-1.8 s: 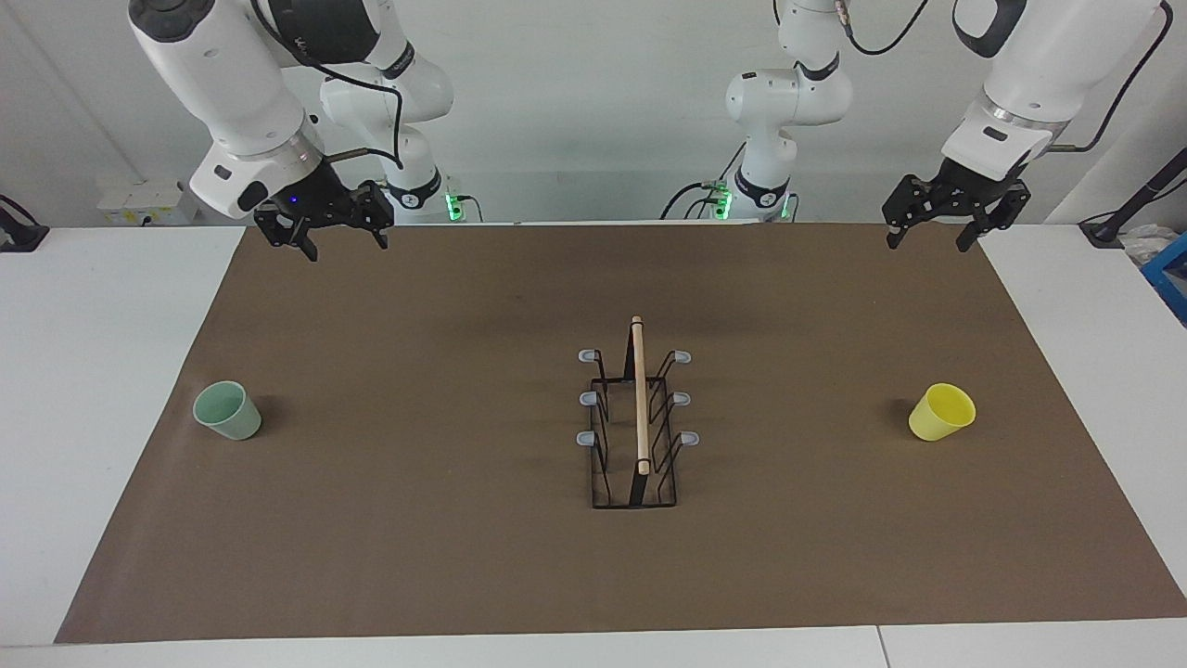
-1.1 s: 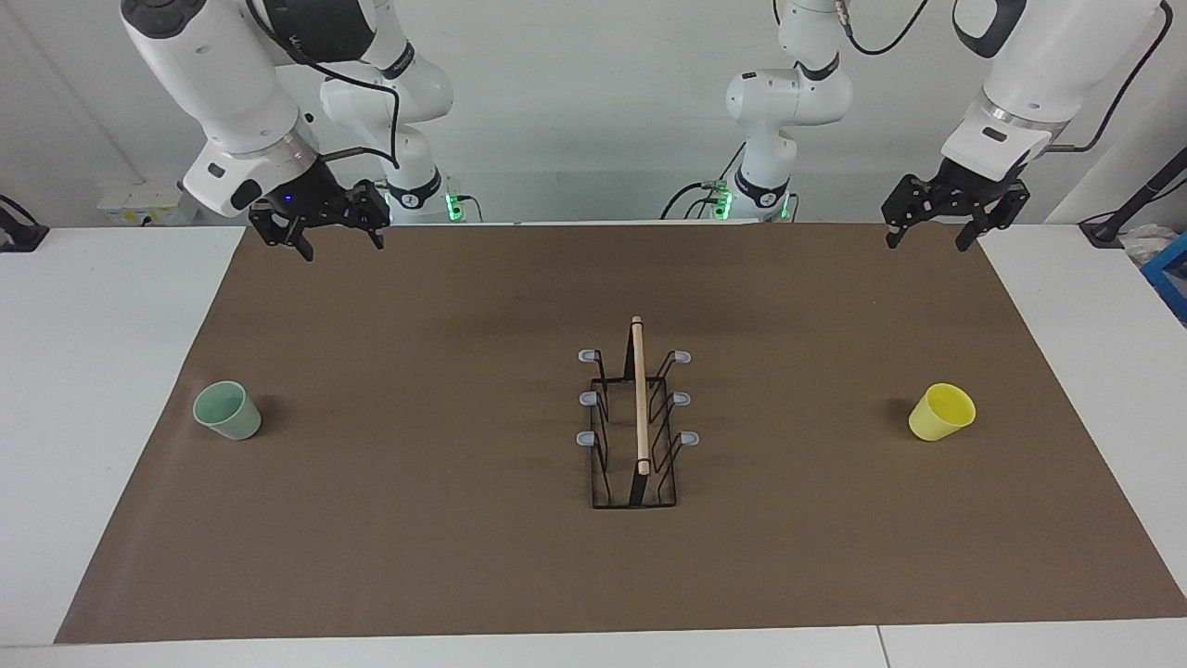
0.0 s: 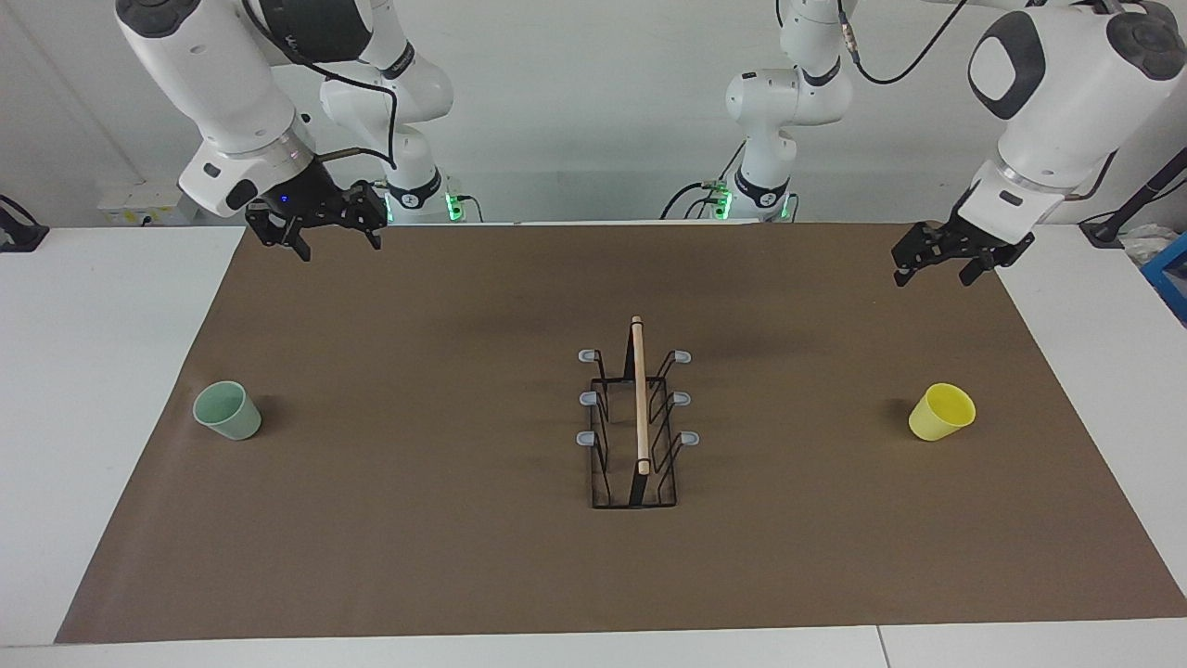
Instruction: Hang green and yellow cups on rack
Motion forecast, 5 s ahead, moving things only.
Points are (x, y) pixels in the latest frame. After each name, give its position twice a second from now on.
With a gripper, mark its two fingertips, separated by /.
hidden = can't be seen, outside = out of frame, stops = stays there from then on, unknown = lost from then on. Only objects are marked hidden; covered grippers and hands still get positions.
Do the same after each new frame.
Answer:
yellow cup: (940, 412) (940, 412) (940, 412) (940, 412) (940, 412) (939, 411) (932, 409) (931, 411) (944, 410) (950, 392) (927, 361)
robot's left gripper: (912, 295)/(970, 291) (955, 360)/(992, 338) (980, 432)/(998, 396) (1009, 450)/(1007, 408) (992, 455)/(973, 410) (966, 439)/(936, 395) (940, 435)/(911, 398) (928, 441)/(904, 410) (958, 450)/(930, 420) (959, 431)/(934, 400) (942, 383)/(924, 356)
robot's right gripper: (309, 256)/(374, 245) (306, 256)/(372, 246) (306, 257)/(372, 246) (292, 262)/(359, 247) (282, 263)/(350, 249) (280, 265)/(349, 250) (295, 299)/(358, 282) (295, 360)/(333, 326) (261, 406)/(276, 361) (284, 436)/(278, 391) (268, 448)/(265, 405)

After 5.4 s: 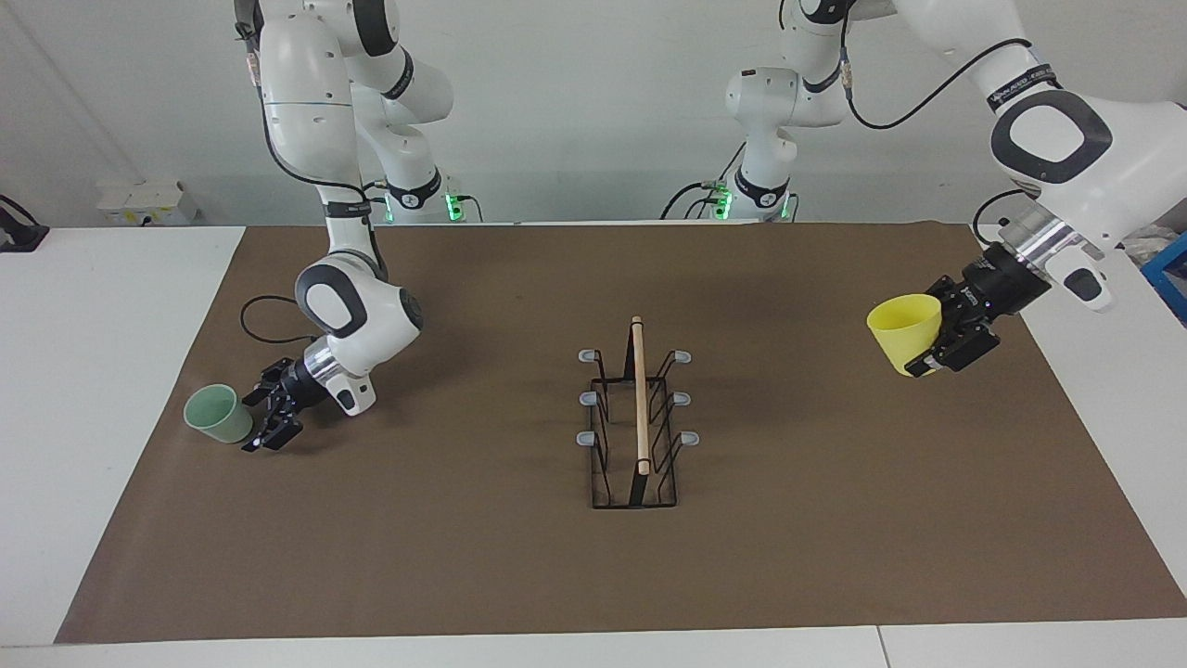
green cup: (217, 414) (217, 414) (217, 414) (217, 414) (217, 414) (217, 409) (217, 405) (217, 401) (251, 368) (296, 331) (316, 311)
yellow cup: (907, 334) (859, 342) (812, 360) (772, 359) (742, 354) (732, 361) (722, 368) (712, 375) (697, 372) (689, 367) (687, 362)
robot's left gripper: (890, 367)/(885, 343) (859, 378)/(867, 359) (812, 395)/(826, 381) (753, 391)/(776, 386) (730, 378)/(753, 385) (703, 376)/(727, 389) (703, 382)/(733, 391) (700, 393)/(731, 400) (680, 388)/(712, 395) stops
robot's right gripper: (248, 448)/(249, 407) (252, 447)/(253, 406) (243, 445)/(242, 405) (234, 445)/(233, 405) (221, 445)/(220, 404) (216, 445)/(214, 409) (216, 443)/(215, 415) (221, 435)/(231, 407) (256, 403)/(273, 373) (286, 353)/(310, 322) (323, 341)/(350, 308)

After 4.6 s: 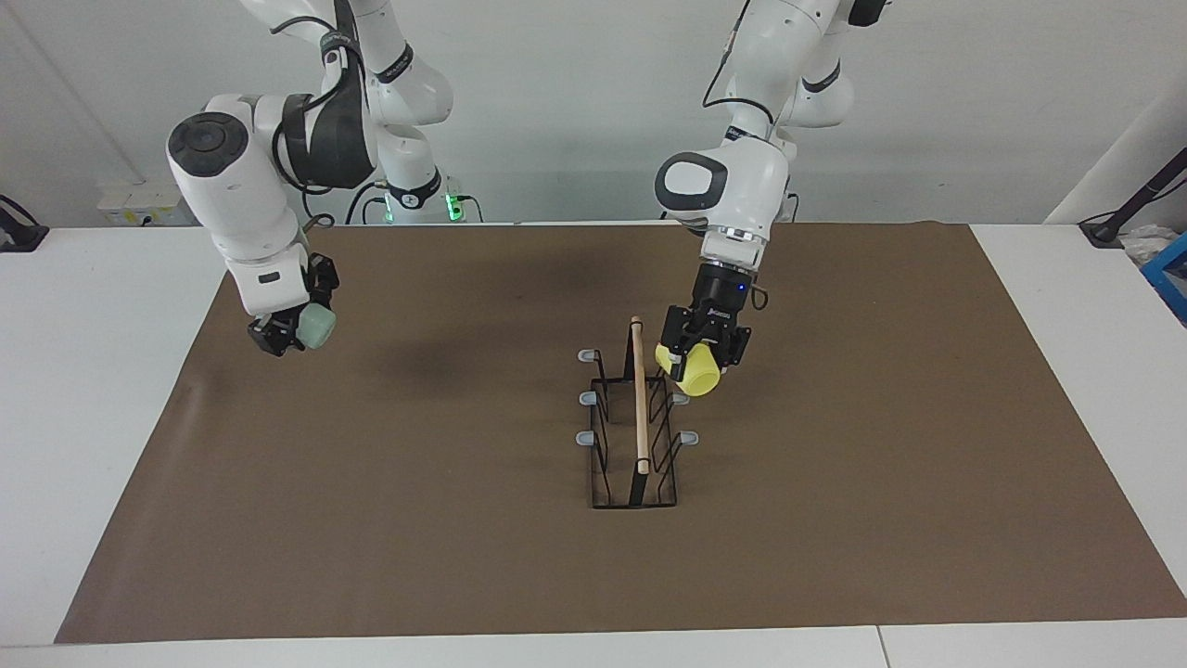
green cup: (306, 323) (319, 307) (326, 290) (312, 273) (410, 261) (498, 285) (542, 313) (573, 334) (582, 335) (587, 341) (588, 351)
yellow cup: (688, 366) (686, 361) (685, 357) (686, 353) (691, 351) (697, 336) (709, 341) (714, 348) (700, 353) (689, 355) (678, 361)
robot's left gripper: (678, 384)/(708, 390) (678, 381)/(708, 388) (674, 369)/(704, 378) (675, 368)/(704, 378) (682, 368)/(708, 380) (687, 350)/(714, 365) (696, 346)/(725, 361) (700, 369)/(732, 379) (688, 374)/(721, 385) (677, 370)/(709, 380) (668, 365)/(705, 376)
robot's right gripper: (297, 349)/(322, 318) (328, 338)/(354, 305) (336, 322)/(360, 284) (337, 298)/(360, 256) (411, 279)/(434, 236) (506, 304)/(528, 265) (541, 340)/(563, 304) (579, 352)/(598, 317) (591, 349)/(610, 315) (594, 357)/(613, 323) (595, 370)/(613, 337)

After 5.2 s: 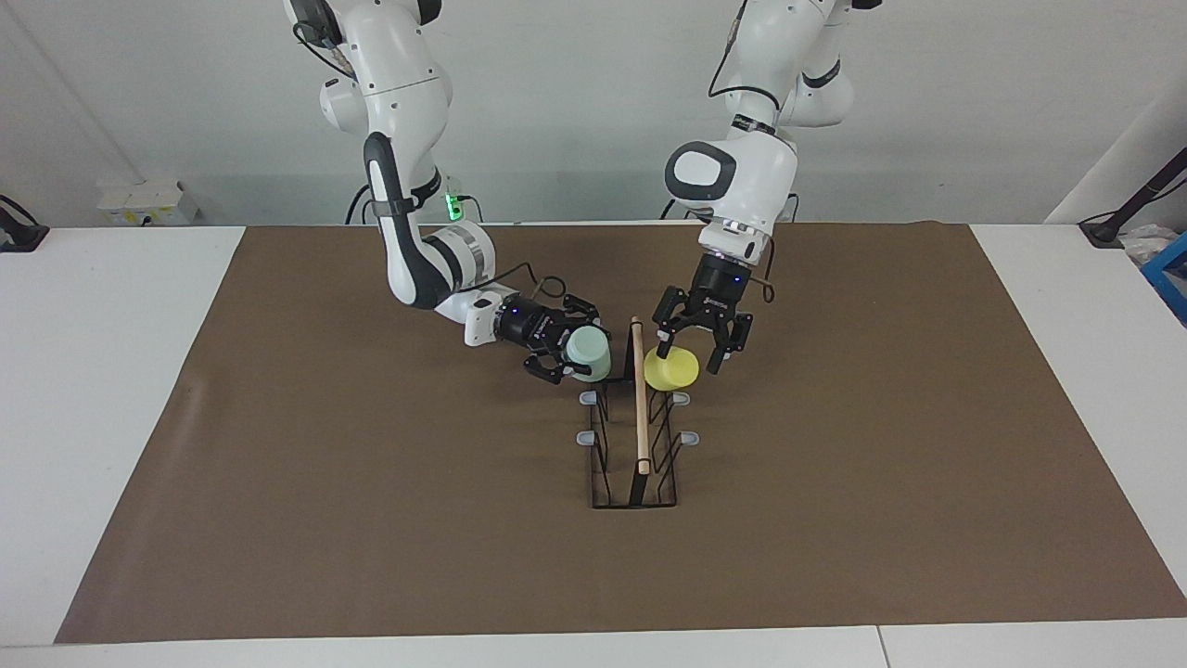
robot's left gripper: (665, 360)/(710, 373) (663, 360)/(708, 375) (708, 371)/(750, 395) (780, 355)/(828, 383) (841, 332)/(902, 351) (892, 285)/(959, 299) (893, 255)/(959, 263) (891, 246)/(955, 252) (879, 248)/(942, 251) (886, 247)/(950, 249) (893, 249)/(957, 249)
robot's right gripper: (595, 371)/(613, 339) (585, 379)/(611, 334) (579, 388)/(607, 343) (572, 397)/(601, 355) (561, 403)/(589, 362) (526, 415)/(552, 375) (457, 429)/(482, 391) (404, 426)/(427, 385) (392, 404)/(410, 357) (335, 361)/(364, 312) (310, 309)/(357, 267)

